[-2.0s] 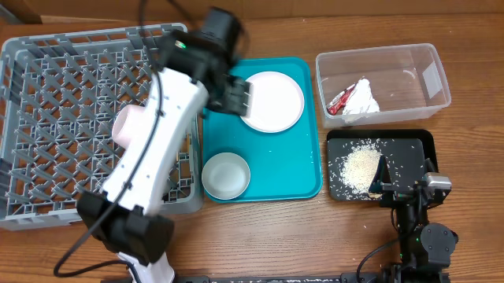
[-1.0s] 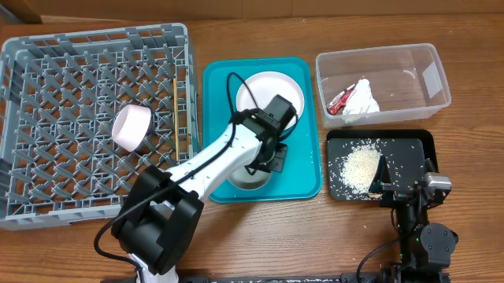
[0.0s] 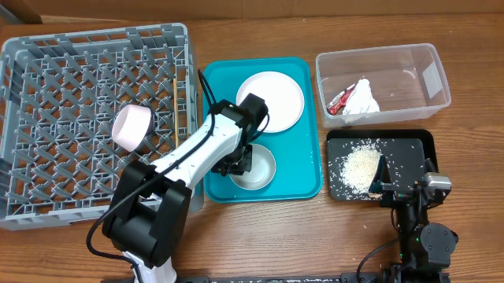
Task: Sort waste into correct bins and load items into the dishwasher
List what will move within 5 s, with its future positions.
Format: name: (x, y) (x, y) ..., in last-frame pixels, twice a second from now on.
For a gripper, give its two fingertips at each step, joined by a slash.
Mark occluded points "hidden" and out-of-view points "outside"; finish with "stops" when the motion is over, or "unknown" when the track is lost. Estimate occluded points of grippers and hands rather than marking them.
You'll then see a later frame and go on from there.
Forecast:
grey bowl: (252, 167) (246, 161) (207, 135) hidden (57, 118) (57, 128) (68, 127) (76, 122) (75, 119) (73, 115) (77, 112)
robot's left gripper: (220, 171)/(230, 172) (230, 168)/(232, 168) (192, 150)/(193, 151) (116, 120)/(116, 120) (44, 134)/(44, 134) (47, 130)/(47, 130) (57, 130)/(59, 130) (67, 125)/(68, 125) (74, 113)/(74, 113) (65, 108)/(65, 108) (68, 102)/(68, 102)

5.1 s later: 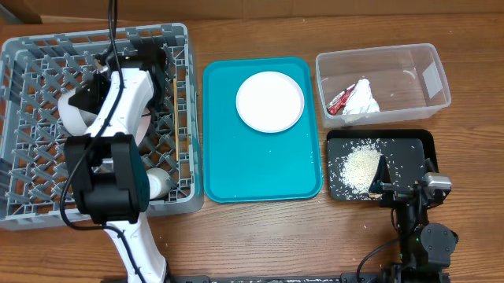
grey bowl: (78, 112) (83, 112) (99, 115) (106, 113) (109, 110) (110, 109) (110, 109) hidden (110, 109) stops
pale pink plate: (270, 101) (270, 101) (270, 101) (270, 101) (270, 101) (277, 118) hidden (98, 79) (43, 103) (24, 111) (34, 113)
robot's left gripper: (71, 103)/(71, 104) (84, 100)/(84, 100) (100, 96)/(129, 113) (179, 76)/(219, 72) (241, 117)/(258, 116) (239, 132)/(239, 132) (161, 94)/(161, 94) (68, 82)/(68, 82) (6, 116)/(7, 116) (19, 93)/(20, 94) (24, 99)/(24, 99)

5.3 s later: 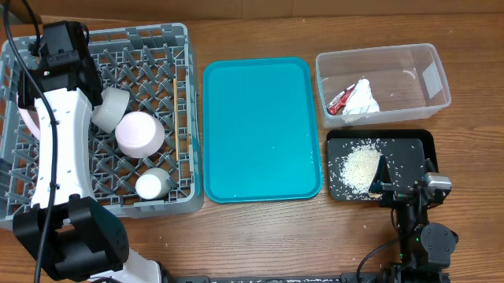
pale pink plate: (39, 115) (33, 122) (27, 145) (25, 150) (24, 152) (30, 158) (39, 164) (70, 129) (96, 95) (124, 74) (162, 72)
robot's left gripper: (21, 103)/(21, 103) (30, 100)/(44, 102) (45, 103)/(68, 105) (6, 161)/(28, 145) (39, 155)/(55, 145) (64, 148)/(76, 141) (78, 147)/(78, 147) (86, 89)/(86, 89) (83, 93)/(83, 93) (135, 72)/(135, 72) (151, 69)/(151, 69)

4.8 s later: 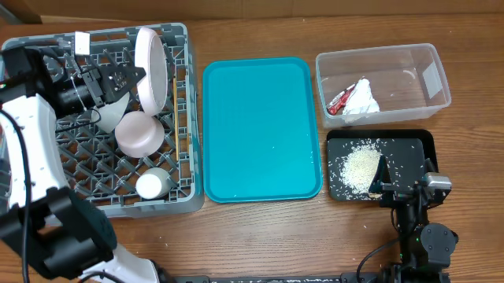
pale pink plate: (151, 71) (167, 72) (166, 73) (166, 73) (169, 74) (174, 85) (183, 90) stops
robot's left gripper: (144, 70)/(144, 70) (158, 71)/(158, 71) (159, 76)/(159, 76) (158, 72)/(158, 72) (164, 71)/(164, 71) (167, 74)/(165, 72) (157, 75)/(173, 75) (256, 125)/(285, 165) (234, 76)/(273, 113) (172, 107)/(219, 132) (152, 158)/(198, 170)

